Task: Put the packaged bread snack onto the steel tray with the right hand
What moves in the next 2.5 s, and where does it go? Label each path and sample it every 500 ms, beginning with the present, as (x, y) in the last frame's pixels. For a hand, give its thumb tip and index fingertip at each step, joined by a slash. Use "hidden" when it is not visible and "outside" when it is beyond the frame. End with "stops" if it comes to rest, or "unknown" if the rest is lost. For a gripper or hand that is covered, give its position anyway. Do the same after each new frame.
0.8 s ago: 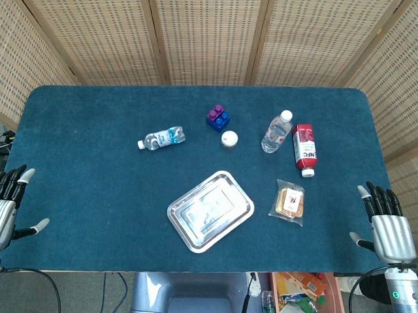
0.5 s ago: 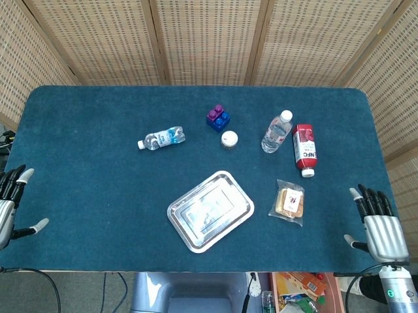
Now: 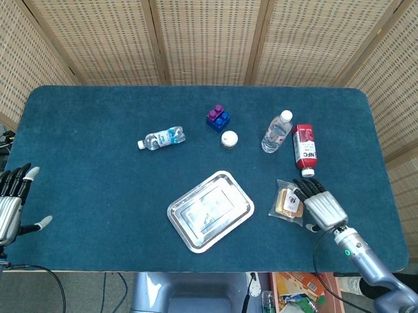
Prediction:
packaged bread snack: (288, 203) (291, 205) (250, 208) (210, 212) stops
right robot hand: (308, 226)/(293, 188) (299, 217)/(285, 191) (253, 219)/(239, 195) (209, 222)/(195, 202) (204, 219)/(186, 190) (270, 203)/(248, 164)

